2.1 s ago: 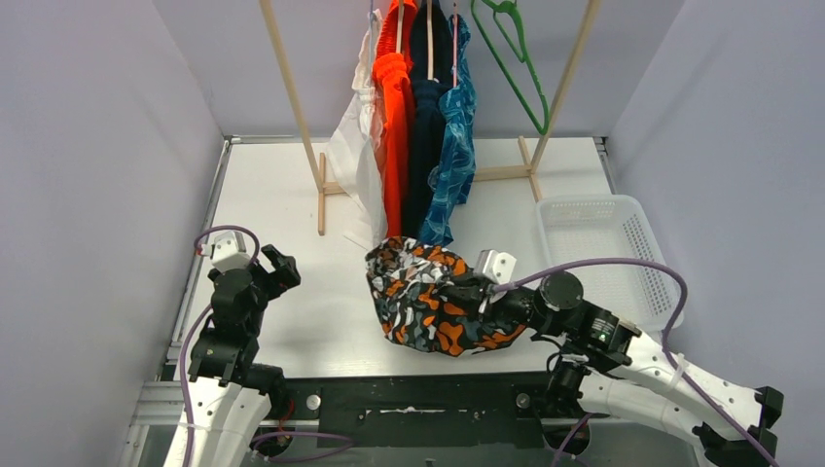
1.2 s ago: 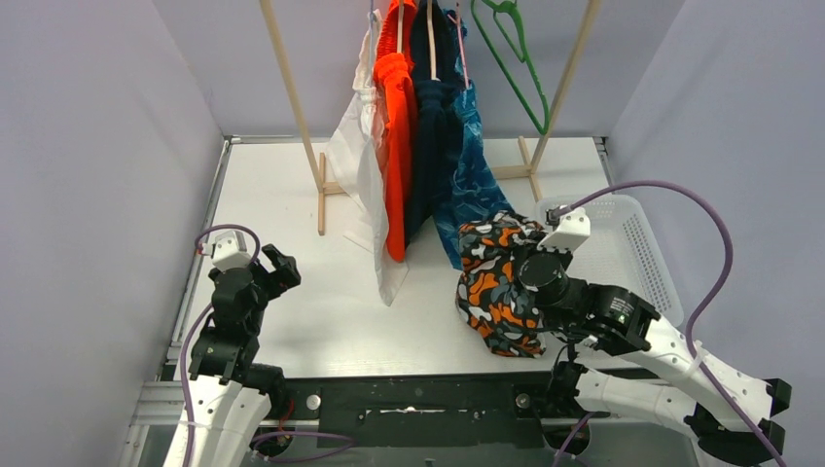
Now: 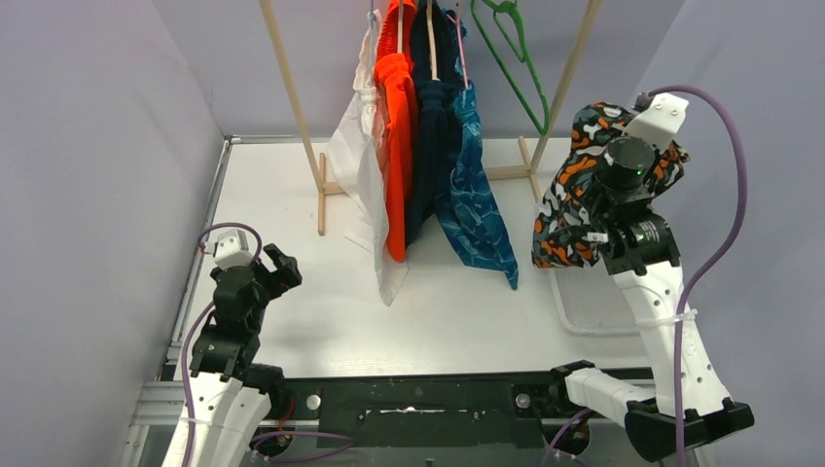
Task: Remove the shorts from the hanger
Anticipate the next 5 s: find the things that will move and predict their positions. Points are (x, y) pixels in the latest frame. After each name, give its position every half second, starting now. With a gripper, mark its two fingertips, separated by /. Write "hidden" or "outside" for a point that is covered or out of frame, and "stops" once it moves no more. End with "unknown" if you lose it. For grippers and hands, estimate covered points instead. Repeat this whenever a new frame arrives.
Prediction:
orange camouflage shorts: (599, 184) (616, 218) (583, 255) (600, 255) (593, 258) (593, 258) (593, 252) (593, 236) (586, 245) (571, 244) (570, 244)
white plastic basket: (608, 263) (608, 263) (608, 263) (608, 263) (608, 263) (608, 263) (609, 261) (609, 257) (595, 251) (578, 249) (582, 247)
robot's right gripper: (639, 144)/(642, 145) (629, 186)/(631, 187) (584, 224)/(586, 225) (626, 222)/(627, 223) (586, 237)/(588, 239) (588, 208)/(619, 224) (565, 264)/(588, 285) (588, 223)/(588, 223) (548, 253)/(548, 254) (539, 237)/(553, 245) (589, 194)/(604, 205)

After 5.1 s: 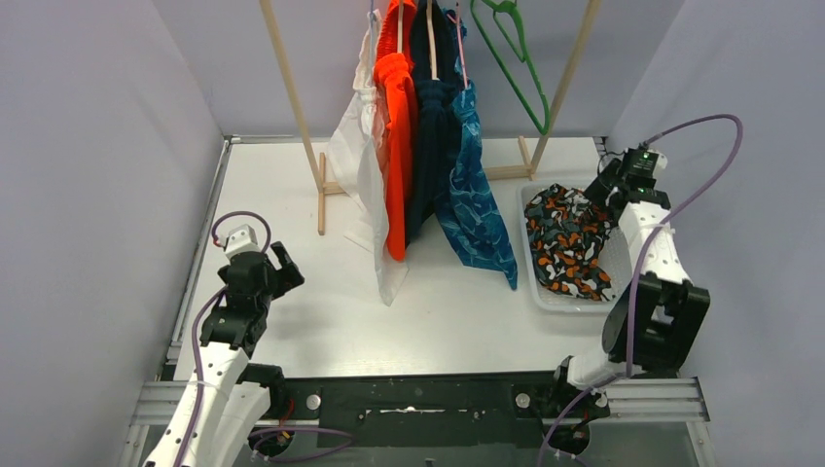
robot's left gripper: (262, 279)/(293, 266) (262, 279)/(293, 266) (262, 279)/(295, 265) (267, 269)/(301, 259) (275, 265)/(309, 258) stops
robot's right gripper: (590, 196)/(600, 204) (567, 199)/(589, 212) (569, 208)/(601, 230) (517, 232)/(541, 247) (482, 226)/(513, 226) (466, 207)/(507, 200) (490, 165)/(534, 167) (472, 123)/(506, 123) (462, 112)/(484, 112) (458, 99)/(484, 98) (467, 92)/(474, 92)

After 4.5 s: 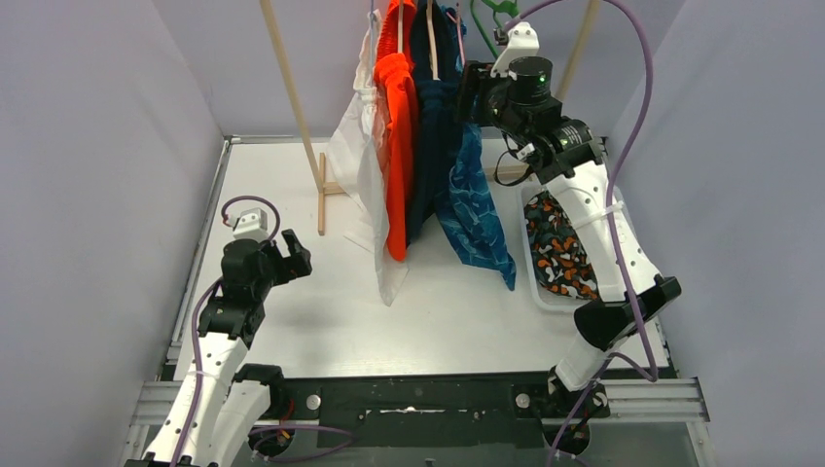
blue patterned shorts: (470, 181) (471, 176) (474, 171) (479, 166) (482, 162) (484, 169) (486, 175) (492, 189) (502, 210) (514, 233) (492, 257)
pink wire hanger: (462, 46) (469, 46) (474, 47) (479, 48) (484, 48) (485, 58) (487, 68) (494, 83) (507, 105) (511, 145) (487, 199)
robot's right gripper: (457, 98)/(484, 97) (468, 92)/(474, 92) (483, 86)/(485, 86) (488, 83)/(490, 83) (487, 79)/(489, 79) (490, 78)/(492, 78) (494, 96)/(496, 96) (507, 129)/(509, 128) (527, 154)/(529, 153) (534, 195)/(536, 194) (530, 250)/(531, 248)

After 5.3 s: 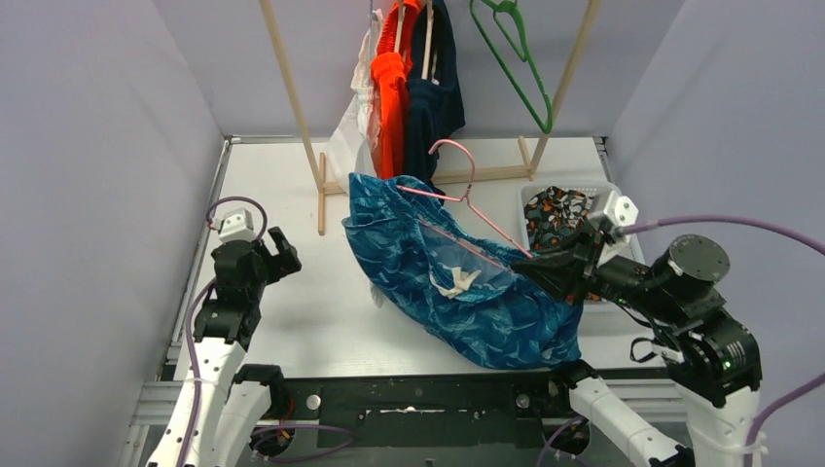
blue patterned shorts: (456, 279) (428, 291) (400, 280) (403, 288) (407, 294) (412, 300) stops
pink wire hanger: (463, 217) (388, 212) (354, 202) (370, 212) (366, 220) (361, 229) (360, 233) (361, 236) (359, 238) (356, 240) (343, 247)
robot's left gripper: (258, 260)/(292, 248) (227, 270)/(260, 248) (211, 273)/(241, 245) (241, 246)/(272, 229) (310, 219)/(330, 218) (351, 215)/(372, 219) (336, 207)/(356, 208) (341, 201)/(355, 202) (345, 201)/(352, 201) (352, 202)/(352, 202) (328, 211)/(328, 211)
robot's right gripper: (512, 256)/(513, 254) (428, 250)/(429, 249) (398, 217)/(399, 215) (422, 230)/(423, 228) (411, 242)/(411, 240) (407, 241)/(408, 239) (406, 242)/(407, 241) (407, 246)/(408, 244) (405, 247)/(406, 245) (407, 247)/(408, 245) (413, 241)/(425, 221)

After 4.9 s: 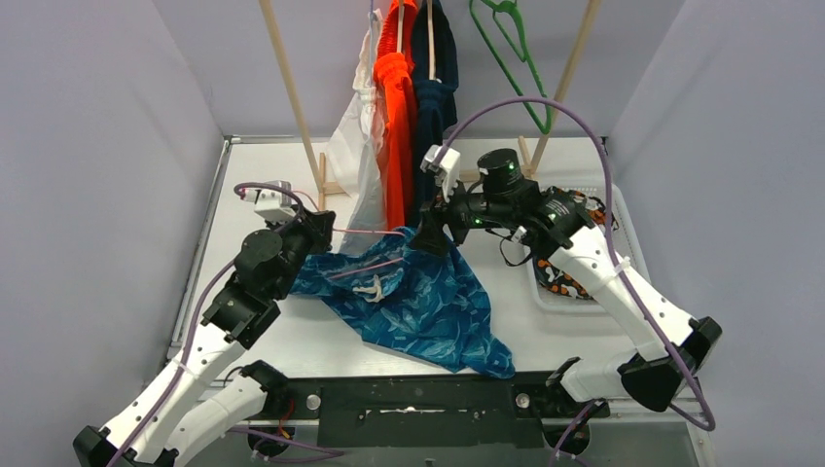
blue patterned shorts: (407, 302) (406, 303) (404, 303) (404, 303) (402, 300) (402, 296) (400, 297) (388, 310) stops
pink wire hanger: (343, 246) (343, 248) (343, 249) (343, 249) (344, 249) (349, 247) (351, 247) (352, 248) (357, 252) (360, 254) (363, 254)
robot's right gripper: (411, 242)/(422, 223) (398, 247)/(413, 228) (406, 244)/(419, 229) (402, 240)/(416, 225) (415, 228)/(416, 227) (440, 224)/(441, 223) (438, 229)/(441, 226) (439, 224)/(456, 208) (448, 232)/(467, 209) (436, 240)/(441, 229) (433, 247)/(433, 247)

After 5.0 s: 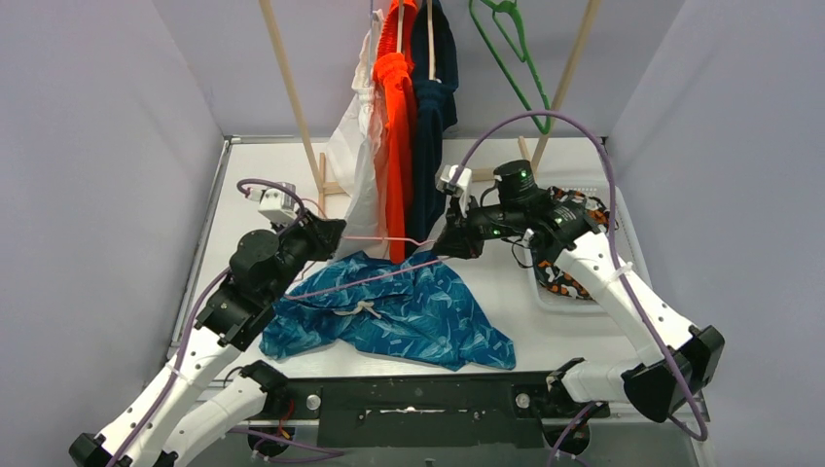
pink wire hanger: (363, 254) (399, 236) (439, 231) (485, 225) (495, 163) (504, 101) (498, 88) (491, 76) (486, 64) (486, 54) (486, 48)
robot's left gripper: (339, 219)/(343, 219) (311, 217)/(341, 221) (294, 235)/(326, 233) (299, 247)/(331, 248) (286, 250)/(322, 252) (278, 250)/(315, 251) (270, 253)/(307, 247) (278, 256)/(315, 252) stops
robot's right gripper: (434, 247)/(434, 247) (472, 251)/(472, 250) (504, 253)/(505, 253) (543, 261)/(543, 261) (554, 193)/(554, 193) (535, 163)/(536, 163) (532, 139)/(533, 139) (509, 115)/(510, 115) (510, 118)/(510, 118) (516, 97)/(517, 97) (496, 110)/(521, 109)

